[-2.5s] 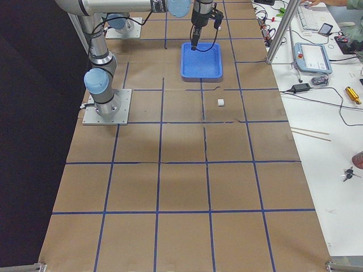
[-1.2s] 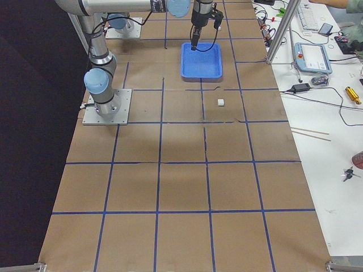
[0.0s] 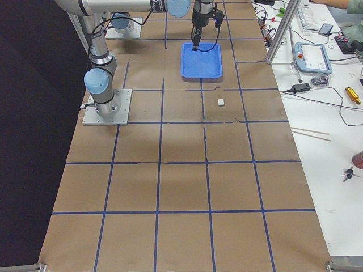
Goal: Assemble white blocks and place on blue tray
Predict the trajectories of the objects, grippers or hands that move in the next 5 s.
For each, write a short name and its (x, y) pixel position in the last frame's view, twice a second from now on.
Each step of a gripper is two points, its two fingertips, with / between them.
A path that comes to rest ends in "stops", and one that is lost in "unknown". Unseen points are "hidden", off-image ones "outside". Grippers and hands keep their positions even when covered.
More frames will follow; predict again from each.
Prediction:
white block: hidden hidden hidden hidden hidden (218, 28) (218, 27) (219, 26) (219, 24) (218, 27) (212, 38)
robot's left gripper: outside/(209, 4) (219, 4)/(210, 9) (223, 7)/(212, 11) (224, 12)/(213, 15) (225, 19)/(214, 22) (224, 24)/(214, 27) (223, 26)/(214, 28) (221, 27)/(216, 28) (221, 25)/(217, 26) (220, 26)/(216, 26) (215, 37)/(210, 37)
robot's right gripper: (196, 39)/(194, 50) (199, 44)/(199, 56) (201, 56)/(206, 69) (203, 68)/(213, 81) (207, 85)/(222, 95) (211, 95)/(228, 102) (212, 94)/(229, 98) (215, 94)/(232, 95) (215, 98)/(231, 97) (215, 101)/(230, 101) (214, 102)/(228, 101)

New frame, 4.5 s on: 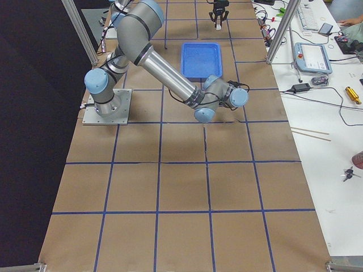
white block: (218, 27) (212, 39) (204, 49) (201, 54) (199, 58) (199, 59) (199, 59) hidden hidden hidden hidden
robot's left gripper: (220, 26)/(215, 27) (215, 38)/(210, 38) (206, 49)/(201, 49) (201, 55)/(197, 55) (201, 57)/(196, 57) (200, 59)/(196, 59) (201, 58)/(196, 58) (201, 57)/(195, 57) (202, 45)/(189, 45) (195, 22)/(182, 22) (189, 5)/(176, 7)
robot's right gripper: (215, 101)/(230, 101) (213, 102)/(228, 101) (212, 101)/(227, 101) (213, 102)/(225, 101) (215, 102)/(222, 102) (217, 102)/(222, 102) (220, 98)/(225, 98) (218, 86)/(224, 86) (207, 76)/(213, 76) (201, 67)/(207, 67) (199, 62)/(205, 61)

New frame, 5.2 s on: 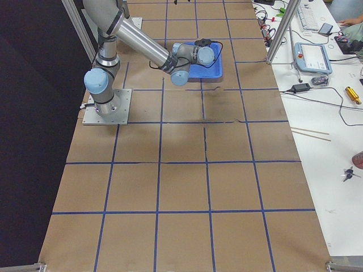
robot's left gripper: (187, 0)/(176, 3) outside outside outside stops

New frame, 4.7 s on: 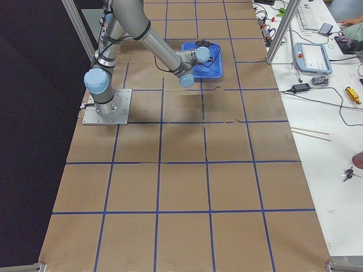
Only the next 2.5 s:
robot's right gripper: (194, 59)/(206, 60) (199, 55)/(211, 58) (204, 59)/(214, 66) (203, 58)/(208, 69) (199, 47)/(199, 59) (196, 36)/(195, 48)

